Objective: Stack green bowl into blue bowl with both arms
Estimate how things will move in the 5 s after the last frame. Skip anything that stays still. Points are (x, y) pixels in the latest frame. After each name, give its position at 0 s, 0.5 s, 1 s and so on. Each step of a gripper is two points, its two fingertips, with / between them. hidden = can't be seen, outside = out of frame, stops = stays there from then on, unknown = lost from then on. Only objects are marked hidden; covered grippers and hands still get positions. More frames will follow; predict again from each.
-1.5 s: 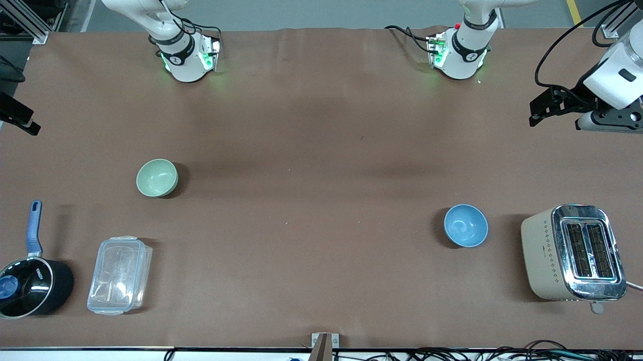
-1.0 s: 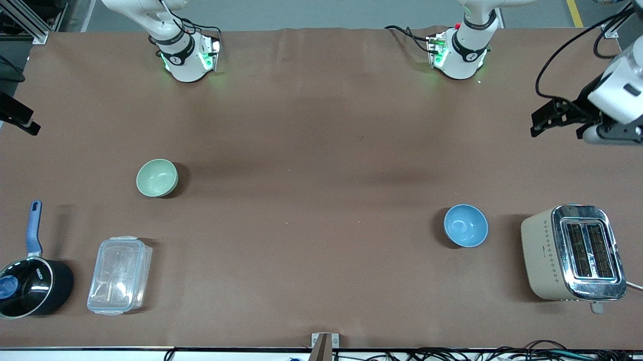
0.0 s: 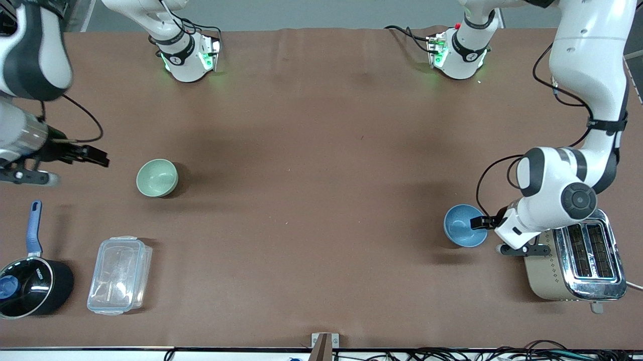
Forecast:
green bowl: (157, 178) (157, 178) (157, 178) (156, 180) (152, 182) (145, 176) (200, 179) (281, 182) (301, 177) stops
blue bowl: (465, 226) (463, 229) (431, 225) (368, 205) (309, 180) (302, 178) (303, 178) (303, 178) hidden (303, 178) (303, 178)
robot's left gripper: (475, 227)/(502, 227) (476, 231)/(484, 231) (464, 230)/(465, 230) (373, 200)/(374, 200) (325, 178)/(326, 178) (319, 178)/(321, 178) (329, 196)/(349, 194) (420, 220)/(453, 209) (514, 197)/(555, 190) (546, 173)/(592, 175) (535, 135)/(581, 138)
robot's right gripper: (72, 160)/(105, 163) (109, 177)/(137, 177) (121, 186)/(147, 186) (131, 185)/(145, 185) (136, 184)/(138, 184) (119, 175)/(120, 175) (180, 177)/(182, 178) (265, 176)/(267, 177) (284, 172)/(286, 173) stops

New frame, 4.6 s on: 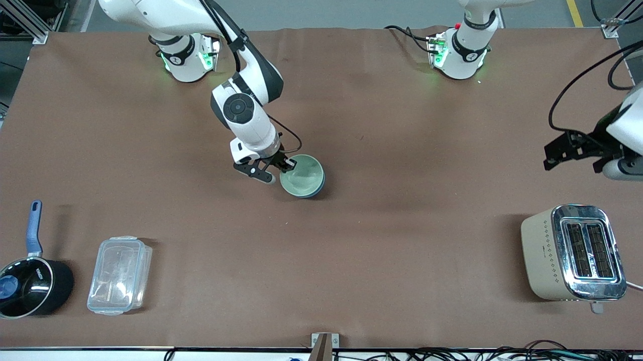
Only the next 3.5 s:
robot's left gripper: (548, 167)/(593, 169) (538, 131)/(584, 133) (535, 129)/(579, 130) (533, 129)/(577, 131) (532, 129)/(576, 131) (532, 129)/(577, 131) (528, 129)/(572, 132) (529, 126)/(572, 129)
robot's right gripper: (284, 169)/(285, 170) (284, 171)/(285, 171) (284, 171)/(285, 172) (275, 172)/(289, 178) (174, 170)/(206, 181) (75, 144)/(113, 153) outside/(27, 120) outside/(40, 131)

